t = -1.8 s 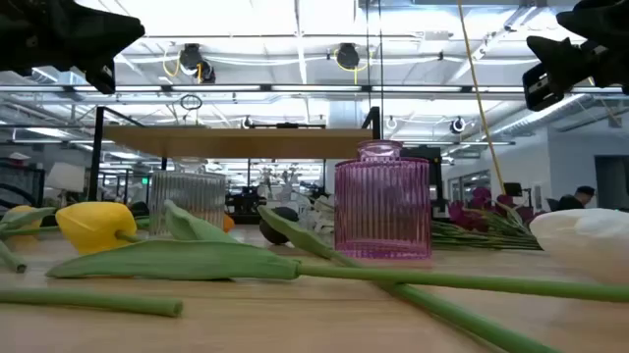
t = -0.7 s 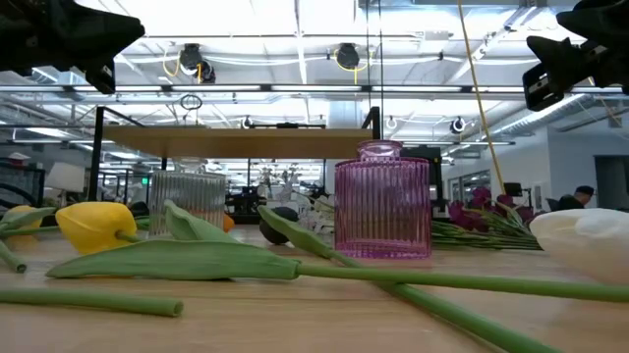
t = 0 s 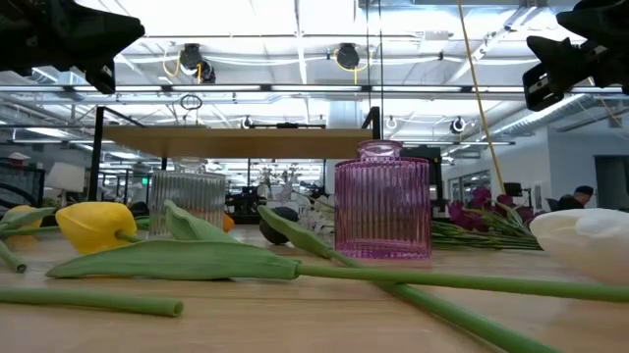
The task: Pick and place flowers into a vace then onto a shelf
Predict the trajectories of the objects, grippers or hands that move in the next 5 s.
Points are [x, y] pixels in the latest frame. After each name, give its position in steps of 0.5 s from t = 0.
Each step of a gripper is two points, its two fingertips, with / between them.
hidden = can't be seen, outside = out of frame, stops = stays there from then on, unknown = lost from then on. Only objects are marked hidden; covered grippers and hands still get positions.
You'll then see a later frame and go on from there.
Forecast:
clear ribbed glass vase: [188, 200] [188, 200] [188, 200] [188, 200] [188, 200] [188, 200] [188, 200] [186, 200] [184, 200] [181, 167] [181, 108]
robot's left gripper: [142, 24]/[138, 19] [142, 24]/[138, 19] [143, 23]/[139, 17] outside outside outside [208, 85]/[208, 68] [189, 148]/[195, 140] [195, 174]/[201, 168] [197, 169]/[198, 168] [187, 63]/[187, 59]
robot's right gripper: [556, 32]/[530, 52] [556, 29]/[529, 50] outside/[519, 13] outside outside/[504, 1] outside/[498, 5] outside outside outside outside outside

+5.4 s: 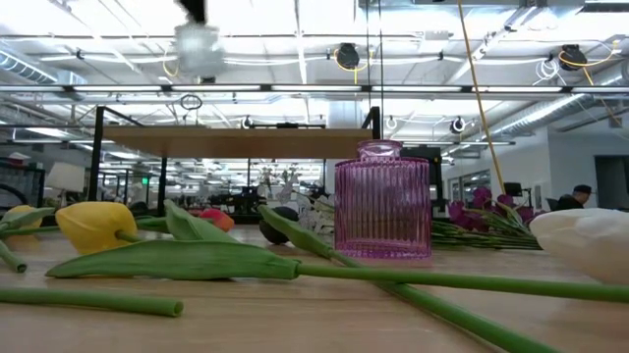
clear ribbed glass vase: [200, 50] [188, 92] [186, 115] stops
pink ribbed glass vase: [382, 202] [382, 202] [382, 202] [382, 202] [382, 202] [382, 202] [382, 202] [382, 202] [382, 202] [381, 203] [367, 159]
robot's left gripper: [202, 25]/[203, 23] [179, 84]/[180, 83] [192, 103]/[195, 101] [187, 101]/[190, 99] [186, 98]/[189, 96] [191, 83]/[194, 81] [212, 15]/[216, 7] [215, 1]/outside stops
robot's right gripper: outside outside outside outside outside outside outside [373, 25]/[366, 53] [384, 120]/[376, 137] [382, 124]/[375, 137] [389, 161]/[383, 168]

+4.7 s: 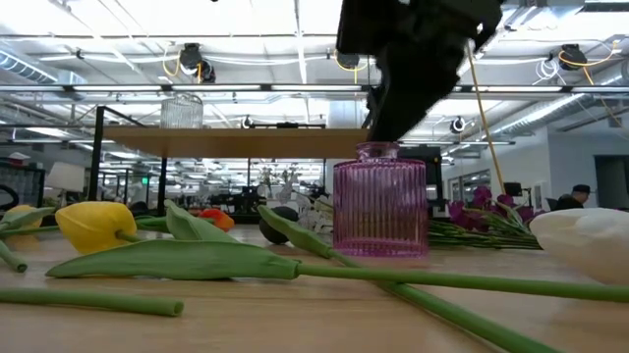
pink ribbed glass vase: [380, 203] [359, 129] [337, 55] [314, 78] [311, 107] [314, 110] stops
robot's left gripper: [215, 1]/outside [215, 2]/outside [215, 2]/outside [214, 4]/outside [214, 4]/outside [213, 8]/[217, 2] outside outside [106, 126]/[112, 118] [117, 220]/[125, 218] [112, 238]/[114, 238]
robot's right gripper: [382, 143]/[376, 152] [382, 161]/[381, 163] [358, 37]/[358, 39] [306, 24]/[307, 24] [314, 89]/[315, 90] [312, 86]/[315, 91] [309, 5]/[310, 13] outside outside outside outside

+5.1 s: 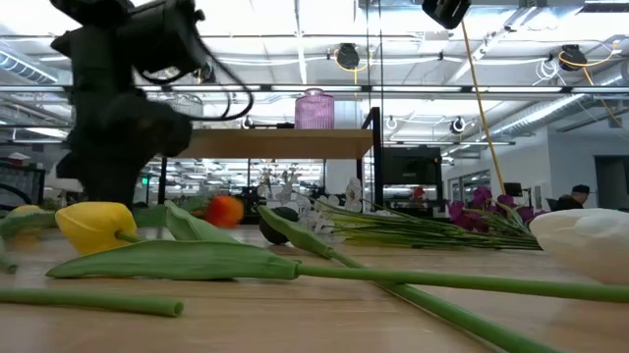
red-orange tulip: [128, 220] hidden [172, 12] [184, 30] [194, 38] [203, 43] [210, 48] [217, 54] [219, 56] stops
yellow tulip: [16, 229] [37, 234] [41, 234] stops
robot's left gripper: [128, 230]/[129, 230] [229, 1]/outside outside [194, 8]/[195, 8] outside [217, 19]/[219, 19] [211, 41]/[218, 41] [212, 28]/[219, 27] [136, 33]/[142, 25] [29, 130]/[45, 127] [25, 231]/[46, 227]

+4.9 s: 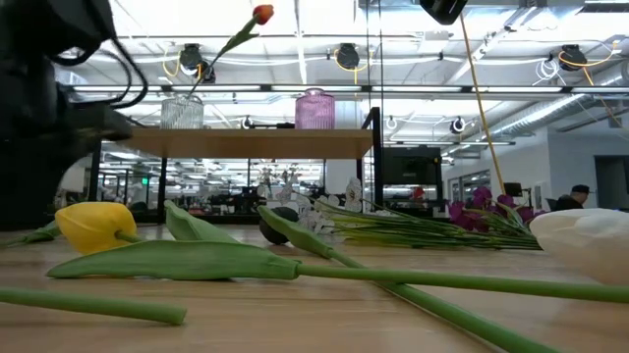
yellow tulip: [41, 234] [55, 219] [68, 204] [87, 172] [130, 73] [160, 15] [172, 17] [182, 20] [189, 27] [201, 43] [214, 54]
robot's left gripper: [18, 233]/[40, 229] [28, 234]/[48, 231] [46, 249]/[63, 246] [137, 147]/[137, 146] outside outside outside outside outside [202, 7]/[204, 7] [203, 18]/[212, 18]

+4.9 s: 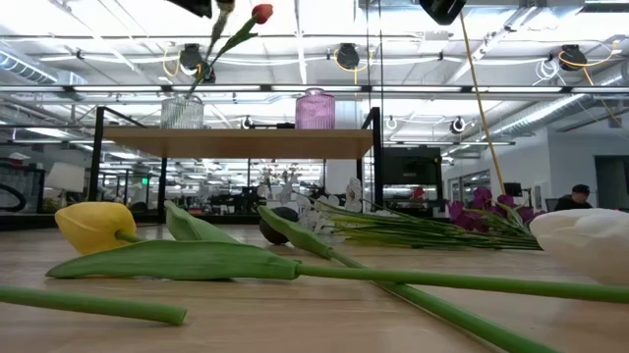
yellow tulip: [209, 52] [232, 60] stops
red tulip: [42, 299] [42, 299] [42, 299] [42, 299] [42, 299] [31, 314] [57, 250] [124, 196] [192, 143] [248, 99] [261, 91]
robot's left gripper: [203, 16]/[211, 17] outside outside outside outside outside outside [8, 47]/[7, 47] [131, 105]/[131, 105] [192, 107]/[191, 107] [160, 100]/[160, 100]
robot's right gripper: outside outside outside outside outside outside outside outside [290, 20]/[288, 61] [287, 34]/[287, 72] [277, 34]/[277, 66]

